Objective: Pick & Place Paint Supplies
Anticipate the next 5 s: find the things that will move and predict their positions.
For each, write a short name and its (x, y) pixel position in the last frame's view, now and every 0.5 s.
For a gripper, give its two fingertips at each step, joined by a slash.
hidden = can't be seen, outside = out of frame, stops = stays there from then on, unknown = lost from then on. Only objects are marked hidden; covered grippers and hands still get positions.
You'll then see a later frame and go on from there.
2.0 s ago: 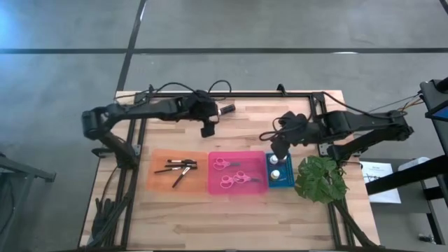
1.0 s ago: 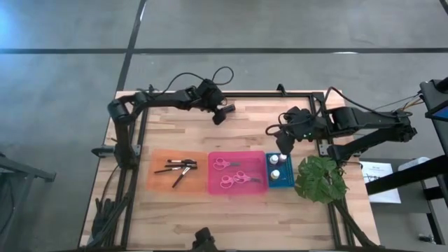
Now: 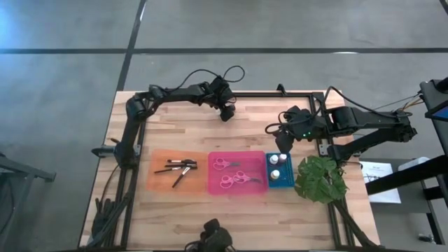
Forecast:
black paint bottle with white cap: (226, 110) (226, 110) (226, 110) (226, 110) (224, 110) (231, 98) (235, 69) (230, 75) (227, 82) (229, 88) (230, 91)
robot's left gripper: (227, 103)/(232, 111) (228, 104)/(233, 112) (226, 105)/(231, 113) (226, 107)/(230, 112) (222, 110)/(225, 114) (225, 109)/(228, 111) (240, 73)/(242, 70) (231, 77)/(230, 73) (230, 86)/(229, 81) (234, 91)/(232, 86) (235, 95)/(234, 90)
robot's right gripper: (273, 134)/(278, 128) (273, 134)/(278, 128) (273, 134)/(278, 128) (273, 134)/(278, 128) (273, 134)/(278, 129) (272, 134)/(277, 128) (264, 122)/(269, 114) (244, 115)/(248, 105) (240, 103)/(244, 94) (236, 104)/(240, 95) (233, 107)/(236, 97)

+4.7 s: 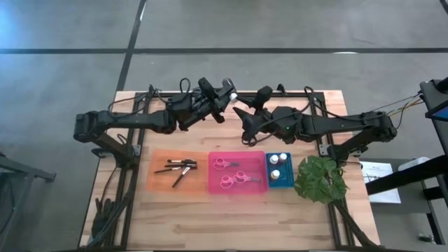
black paint bottle with white cap: (230, 90) (231, 93) (232, 92) (234, 91) (236, 90) (251, 111) (270, 137) (288, 163) hidden hidden hidden
robot's left gripper: (234, 92)/(233, 87) (235, 95)/(234, 90) (236, 97)/(235, 92) (236, 98)/(235, 93) (236, 99)/(235, 91) (232, 104)/(232, 95) (213, 107)/(214, 99) (206, 110)/(208, 103) stops
robot's right gripper: (234, 107)/(237, 97) (233, 106)/(236, 97) (232, 107)/(235, 98) (231, 107)/(232, 101) (234, 100)/(236, 95) (249, 90)/(252, 84) (272, 127)/(274, 122) (283, 163)/(286, 158) (289, 170)/(293, 167) stops

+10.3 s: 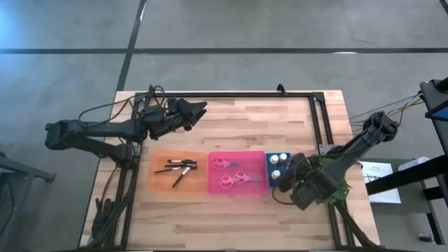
robot's left gripper: (207, 110)/(208, 103) (207, 110)/(208, 104) (209, 113)/(208, 119) (183, 115)/(184, 127) (177, 138)/(177, 140) (178, 145)/(178, 146) stops
robot's right gripper: (284, 168)/(288, 166) (278, 160)/(281, 157) (257, 148)/(260, 144) (259, 144)/(260, 139) (267, 139)/(267, 135) (268, 137)/(268, 133) (268, 137)/(268, 134) (268, 137)/(268, 134) (256, 148)/(256, 144) (248, 159)/(246, 154) (274, 166)/(271, 160)

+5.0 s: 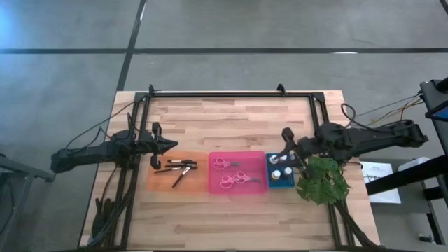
robot's right gripper: (274, 166)/(271, 160) (288, 163)/(286, 158) (290, 162)/(288, 157) (285, 161)/(283, 156) (282, 158)/(281, 154) stops

